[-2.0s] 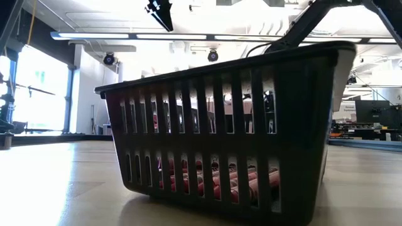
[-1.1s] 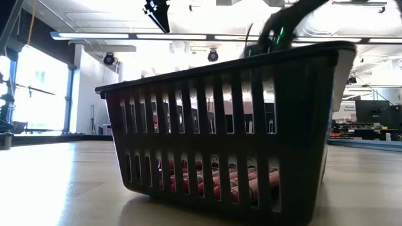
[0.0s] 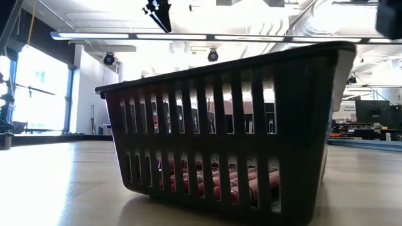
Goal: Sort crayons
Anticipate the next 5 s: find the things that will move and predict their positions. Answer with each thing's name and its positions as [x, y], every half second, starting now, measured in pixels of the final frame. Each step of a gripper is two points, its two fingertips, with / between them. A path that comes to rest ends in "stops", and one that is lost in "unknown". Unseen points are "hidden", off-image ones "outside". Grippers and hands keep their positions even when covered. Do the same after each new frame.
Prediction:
left gripper: [167, 33]/[171, 31] [167, 33]/[171, 31] [167, 33]/[171, 31] [168, 32]/[172, 31] [182, 39]/[187, 37] [207, 85]/[211, 83] [211, 96]/[215, 94] [208, 96]/[212, 95] [203, 97]/[207, 96] [202, 97]/[206, 96] [194, 98]/[199, 98]
right gripper: outside outside outside [301, 119]/[317, 119] [296, 125]/[312, 125] [297, 120]/[312, 120] [287, 130]/[301, 130] [275, 142]/[288, 142] [268, 148]/[280, 148] [267, 150]/[275, 150] [266, 145]/[271, 145]

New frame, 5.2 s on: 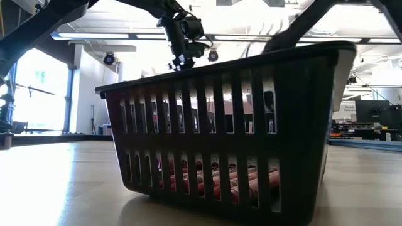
red crayon: hidden hidden [242, 40] [240, 36] [238, 32] [226, 79] [213, 140] [206, 168] stops
left gripper: [189, 99]/[193, 99] [165, 100]/[170, 100] [160, 101]/[171, 101] [166, 93]/[174, 93] [172, 85]/[177, 85] [170, 85]/[175, 85] [166, 88]/[171, 88] [163, 94]/[168, 94] [173, 99]/[178, 98] [179, 99]/[183, 99] [183, 100]/[187, 99]
right gripper: [265, 141]/[270, 141] [258, 99]/[264, 99] [228, 36]/[242, 31] [228, 38]/[243, 30] [229, 39]/[245, 30] [224, 57]/[245, 53] [219, 78]/[244, 82] [237, 83]/[265, 94] [263, 65]/[286, 77] [294, 69]/[306, 84] [300, 74]/[310, 91]

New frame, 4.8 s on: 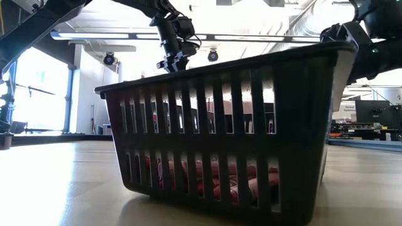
left gripper: [181, 100]/[185, 99] [186, 100]/[190, 99] [189, 96]/[193, 95] [192, 92]/[197, 91] [193, 92]/[197, 90] [193, 92]/[198, 90] [205, 86]/[209, 84] [197, 96]/[201, 94] [159, 92]/[163, 89] [130, 83]/[133, 79] [112, 75]/[114, 67]
right gripper: [300, 74]/[310, 90] [301, 75]/[312, 91] [309, 68]/[318, 84] [317, 60]/[325, 78] [318, 60]/[324, 79] [317, 60]/[321, 79] stops

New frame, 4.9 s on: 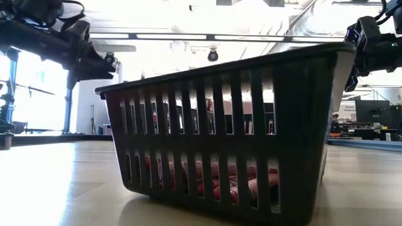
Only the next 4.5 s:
left gripper: [113, 77]/[116, 70] [106, 68]/[107, 58] [105, 67]/[107, 56] [108, 70]/[110, 60] [111, 72]/[112, 63] stops

